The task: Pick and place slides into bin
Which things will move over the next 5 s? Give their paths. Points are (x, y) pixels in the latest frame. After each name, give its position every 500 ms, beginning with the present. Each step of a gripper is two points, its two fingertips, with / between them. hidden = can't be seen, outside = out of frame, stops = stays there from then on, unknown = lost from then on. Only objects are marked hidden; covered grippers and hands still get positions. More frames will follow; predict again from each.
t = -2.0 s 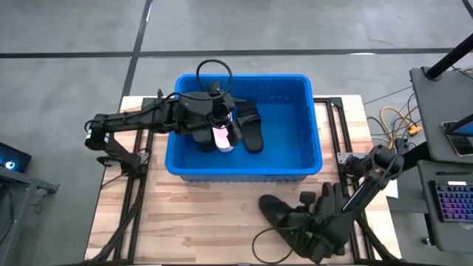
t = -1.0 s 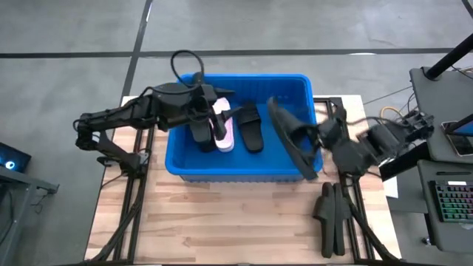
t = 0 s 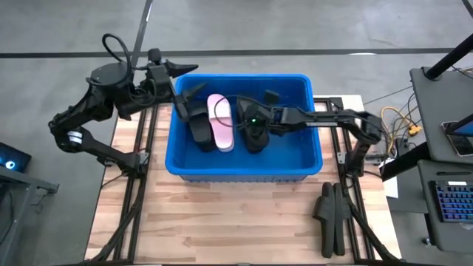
black slide sandal: (325, 219) (325, 219) (325, 219) (325, 219) (325, 219) (325, 219) (325, 219) (325, 219) (323, 220) (311, 226) (294, 220)
robot's left gripper: (199, 67)/(206, 82) (197, 68)/(204, 83) (196, 68)/(203, 83) (202, 70)/(209, 85) (214, 71)/(221, 87) (216, 74)/(223, 89) (214, 76)/(220, 91) stops
robot's right gripper: (257, 106)/(257, 106) (251, 107)/(251, 107) (248, 113)/(251, 106) (258, 123)/(260, 114) (296, 170)/(295, 159) (309, 213)/(308, 202) (310, 226)/(308, 215) (315, 219)/(313, 209) (315, 213)/(313, 207) (304, 213)/(304, 213) (282, 223)/(282, 223)

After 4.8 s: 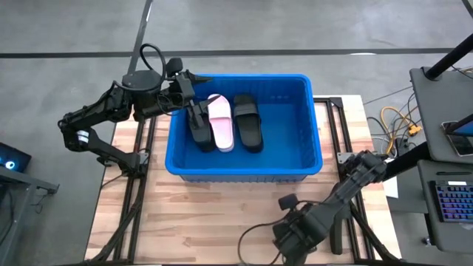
black slide sandal: (301, 233) (285, 199) (278, 161) (282, 132) (280, 126) (276, 123) (277, 126) (276, 128) stops
robot's left gripper: (213, 79)/(219, 94) (213, 78)/(219, 94) (207, 75)/(213, 90) (206, 68)/(213, 83) (206, 66)/(214, 80) (212, 69)/(220, 83) stops
robot's right gripper: (292, 223)/(292, 223) (273, 196)/(273, 196) (278, 136)/(278, 135) (277, 112)/(277, 111) (276, 111)/(276, 111) (272, 111)/(272, 111) (274, 112)/(274, 112) (277, 117)/(277, 110) (280, 116)/(282, 107) (296, 147)/(295, 139) (312, 193)/(315, 185)

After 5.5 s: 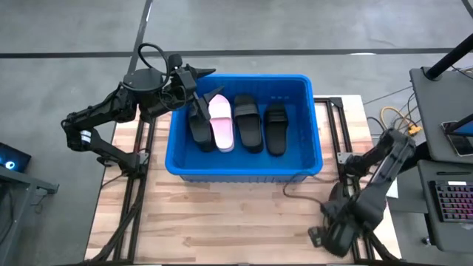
black slide sandal: (338, 218) (338, 218) (338, 218) (338, 218) (338, 218) (340, 220) (338, 225) (326, 216) (305, 154) (289, 123) (281, 116)
robot's left gripper: (215, 70)/(223, 85) (217, 72)/(225, 86) (220, 73)/(227, 87) (223, 74)/(230, 88) (223, 75)/(231, 89) (223, 75)/(231, 89) (223, 75)/(231, 89) (223, 75)/(231, 89) (216, 72)/(224, 86) (195, 66)/(204, 79) (181, 63)/(190, 77)
robot's right gripper: (327, 242)/(340, 240) (337, 237)/(346, 232) (353, 225)/(358, 219) (353, 223)/(358, 214) (354, 227)/(357, 216) (347, 217)/(350, 209) (349, 218)/(349, 218) (330, 207)/(330, 207) (314, 144)/(314, 144) (297, 104)/(297, 104) (286, 102)/(286, 102)

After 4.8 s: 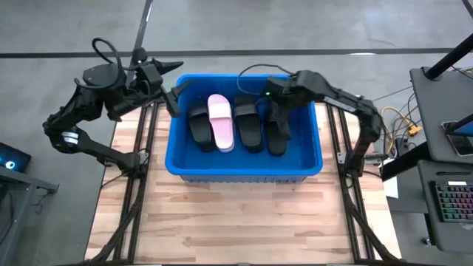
robot's left gripper: (184, 64)/(193, 78) (178, 62)/(187, 76) (180, 63)/(189, 77) (184, 64)/(193, 79) (185, 68)/(194, 82) (187, 68)/(196, 82) (187, 68)/(196, 82) (196, 69)/(204, 82) (221, 72)/(230, 85) (219, 59)/(228, 71) (224, 63)/(233, 75)
robot's right gripper: (288, 100)/(288, 100) (291, 105)/(291, 105) (295, 109)/(295, 109) (286, 112)/(286, 112) (276, 113)/(279, 110) (266, 115)/(273, 107) (236, 111)/(237, 101) (247, 123)/(246, 119) (285, 131)/(285, 131) (297, 142)/(297, 142) (300, 150)/(300, 150)

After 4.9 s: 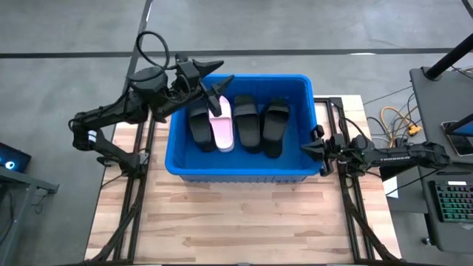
robot's left gripper: (223, 62)/(233, 74) (225, 64)/(234, 77) (228, 68)/(236, 81) (237, 92)/(239, 102) (221, 115)/(221, 116) (190, 134)/(190, 134) (179, 140)/(179, 140) (185, 146)/(185, 146) stops
robot's right gripper: (300, 147)/(300, 147) (308, 148)/(308, 148) (307, 150)/(307, 150) (305, 151)/(305, 151) (306, 150)/(306, 150) (305, 145)/(305, 145) (305, 143)/(305, 143) (304, 144)/(304, 144) (303, 144)/(303, 144) (312, 137)/(312, 137) (326, 128)/(326, 128)

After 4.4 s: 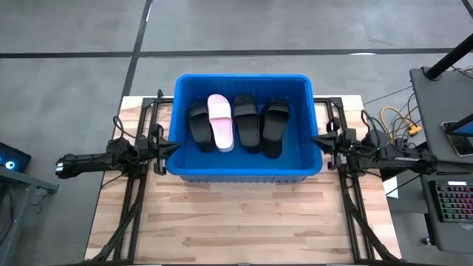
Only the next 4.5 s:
robot's right gripper: (310, 138)/(310, 138) (322, 130)/(322, 130) (339, 122)/(339, 122) (351, 116)/(351, 116) (339, 122)/(339, 122) (301, 143)/(301, 143) (301, 145)/(301, 145) (304, 144)/(304, 144) stops

